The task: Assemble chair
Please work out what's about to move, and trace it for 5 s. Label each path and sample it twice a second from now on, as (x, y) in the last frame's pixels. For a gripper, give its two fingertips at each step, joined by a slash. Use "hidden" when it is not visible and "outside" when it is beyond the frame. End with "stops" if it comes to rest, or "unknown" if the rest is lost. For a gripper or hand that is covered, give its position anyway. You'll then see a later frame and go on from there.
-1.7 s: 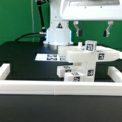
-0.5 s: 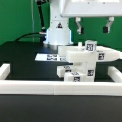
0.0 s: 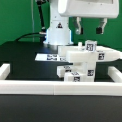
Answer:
white cube nut with tags: (91, 46) (91, 46) (91, 46) (91, 47) (91, 47) (91, 47) (89, 47) (88, 47) (87, 47) stops
gripper: (81, 34)/(98, 34) (84, 36)/(95, 36) (82, 42)/(93, 41) (84, 45)/(93, 44) (85, 44)/(90, 44) (84, 44)/(91, 44) (83, 44)/(92, 45) (83, 44)/(92, 45) (80, 42)/(96, 43) (79, 33)/(100, 34) (79, 34)/(99, 34)

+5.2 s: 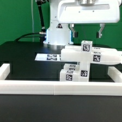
gripper: (78, 37)/(97, 37) (79, 37)/(98, 38) (77, 40)/(93, 40) (75, 43)/(91, 43) (76, 50)/(92, 51) (77, 52)/(93, 54) (74, 56)/(90, 58) (73, 57)/(88, 59) (73, 58)/(88, 60) (73, 58)/(88, 60) (74, 58)/(89, 60)

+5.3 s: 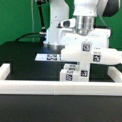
white cube nut with tags: (83, 62) (83, 62) (83, 62) (83, 62) (83, 61) (85, 53) (87, 42) (87, 37) (87, 35) (88, 35) (89, 35)
gripper: (74, 58)/(89, 60) (74, 59)/(89, 61) (74, 60)/(88, 63) (76, 61)/(86, 62) (76, 61)/(86, 62) (79, 53)/(89, 54) (83, 39)/(93, 39) (82, 37)/(93, 37) (81, 33)/(92, 33) (83, 33)/(94, 33) (83, 33)/(95, 33)

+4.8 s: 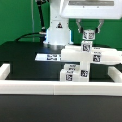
white cube nut with tags: (89, 35) (89, 36) (89, 37) (88, 38) (88, 38) (88, 39) (88, 39) (87, 40) (87, 40) stops
gripper: (83, 32)/(95, 33) (83, 34)/(95, 34) (83, 34)/(95, 34) (83, 35)/(95, 36) (82, 35)/(94, 36) (83, 36)/(95, 36) (82, 37)/(94, 37) (82, 37)/(94, 38) (81, 38)/(93, 38) stops

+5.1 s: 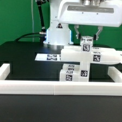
white cube nut with tags: (87, 47) (87, 47) (87, 47) (88, 47) (88, 47) (88, 47) (85, 46) stops
gripper: (81, 39)/(93, 39) (81, 39)/(93, 39) (82, 38)/(94, 39) (82, 38)/(94, 40) (84, 38)/(93, 40) (86, 38)/(93, 40) (85, 38)/(95, 40) (83, 38)/(99, 41) (81, 39)/(100, 40) (80, 39)/(99, 39) (80, 39)/(96, 39)

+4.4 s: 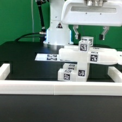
white cube nut with tags: (87, 42) (87, 42) (87, 42) (87, 42) (88, 42) (88, 42) (88, 42) (88, 42) (89, 42) stops
gripper: (81, 39)/(100, 39) (80, 39)/(97, 39) (82, 40)/(93, 39) (84, 39)/(91, 39) (84, 39)/(92, 40) (84, 39)/(92, 40) (84, 39)/(92, 40) (85, 39)/(92, 40) (86, 39)/(93, 41) (84, 40)/(98, 42) (83, 40)/(101, 41)

